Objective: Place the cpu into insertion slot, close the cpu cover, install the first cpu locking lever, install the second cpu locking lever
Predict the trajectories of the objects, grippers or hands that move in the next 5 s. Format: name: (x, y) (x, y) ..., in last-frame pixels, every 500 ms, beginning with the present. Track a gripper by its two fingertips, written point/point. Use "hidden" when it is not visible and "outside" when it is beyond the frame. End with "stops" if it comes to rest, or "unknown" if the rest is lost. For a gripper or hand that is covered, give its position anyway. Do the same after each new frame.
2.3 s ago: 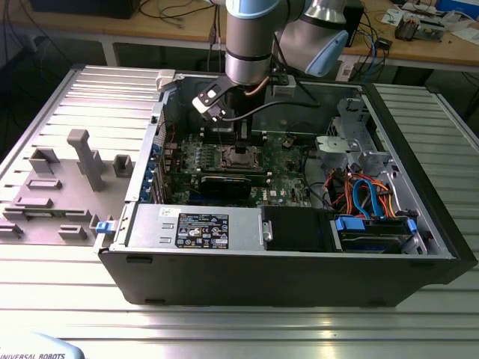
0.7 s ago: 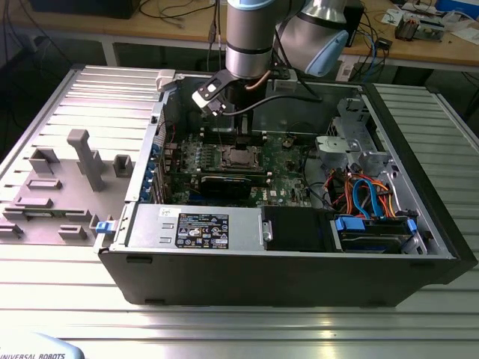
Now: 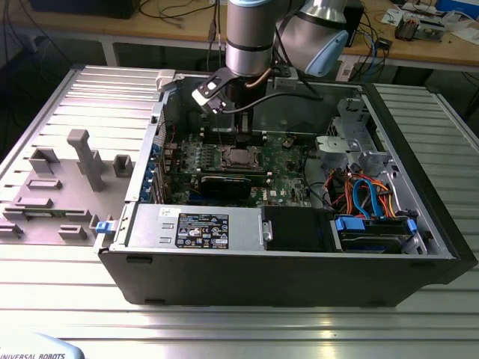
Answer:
gripper: (241, 148)/(241, 147) (241, 146)/(241, 146) (241, 144)/(241, 144) (241, 143)/(241, 143) (241, 142)/(241, 141) (241, 141)/(241, 140) (241, 139)/(241, 139) (242, 136)/(242, 136) stops

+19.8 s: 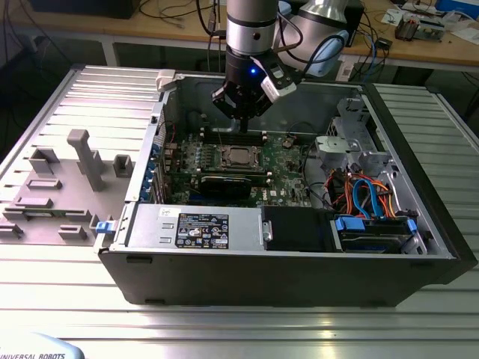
gripper: (242, 132)/(242, 132) (242, 132)/(242, 132) (242, 132)/(242, 132) (241, 132)/(241, 132) (241, 132)/(241, 132) (233, 132)/(233, 132) (231, 132)/(231, 132) stops

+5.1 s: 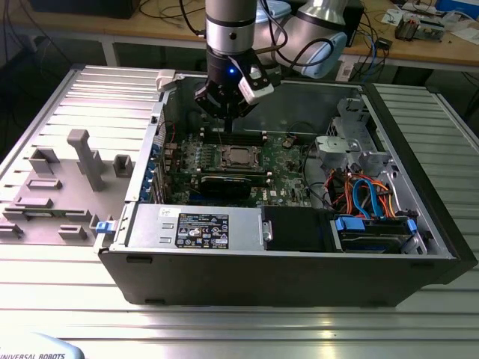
gripper: (228, 132)/(227, 132) (227, 132)/(226, 132) (226, 132)/(226, 132) (221, 131)/(221, 131) (216, 131)/(215, 131) (215, 131)/(215, 131) stops

